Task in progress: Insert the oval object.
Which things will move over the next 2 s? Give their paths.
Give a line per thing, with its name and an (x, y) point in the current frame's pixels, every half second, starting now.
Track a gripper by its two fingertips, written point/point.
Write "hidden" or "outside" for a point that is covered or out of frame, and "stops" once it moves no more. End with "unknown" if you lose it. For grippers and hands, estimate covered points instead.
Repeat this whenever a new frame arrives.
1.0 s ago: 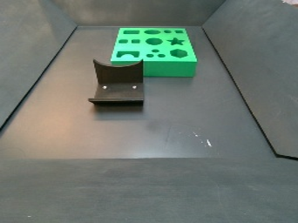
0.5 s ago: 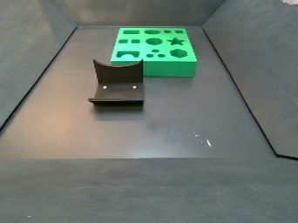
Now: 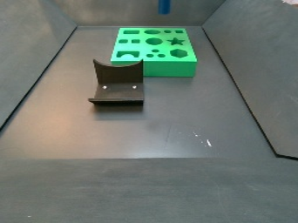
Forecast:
blue oval peg: (164, 6) (163, 10) (160, 15) (157, 16) (156, 17)
robot gripper: outside (170, 1)/(158, 0) (165, 11)/(155, 8) (159, 15)/(155, 11) (156, 15)/(155, 11)

